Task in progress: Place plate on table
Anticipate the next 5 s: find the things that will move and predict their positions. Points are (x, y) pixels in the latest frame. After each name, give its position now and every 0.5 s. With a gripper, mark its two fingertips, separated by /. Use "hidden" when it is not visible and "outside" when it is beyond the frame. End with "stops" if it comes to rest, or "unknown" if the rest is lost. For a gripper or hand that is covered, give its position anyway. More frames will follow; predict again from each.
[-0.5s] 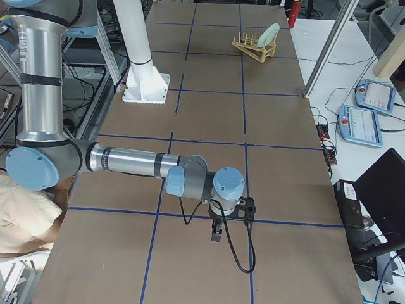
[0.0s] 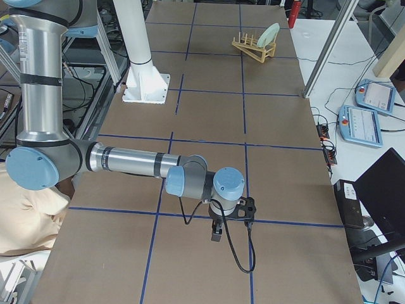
pale green plate: (268, 35) (268, 35) (268, 35) (268, 35) (268, 35) (268, 35) (268, 35) (269, 34) (265, 37) (259, 40) (253, 44)
right gripper: outside outside outside outside outside (270, 25)/(279, 18) (271, 25)/(279, 20) (274, 25)/(278, 22) (272, 28)/(274, 26) (267, 33)/(269, 32) (262, 38)/(264, 37)

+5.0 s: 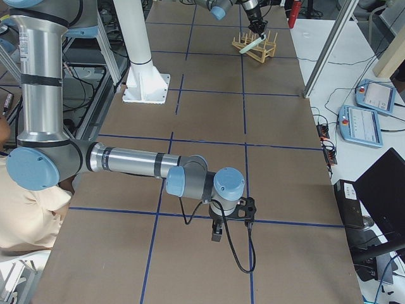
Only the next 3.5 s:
pale green plate: (252, 44) (234, 57) (216, 68) stops
right gripper: (261, 39)/(264, 37) (244, 53)/(247, 53) (228, 66)/(231, 67) outside outside outside outside outside

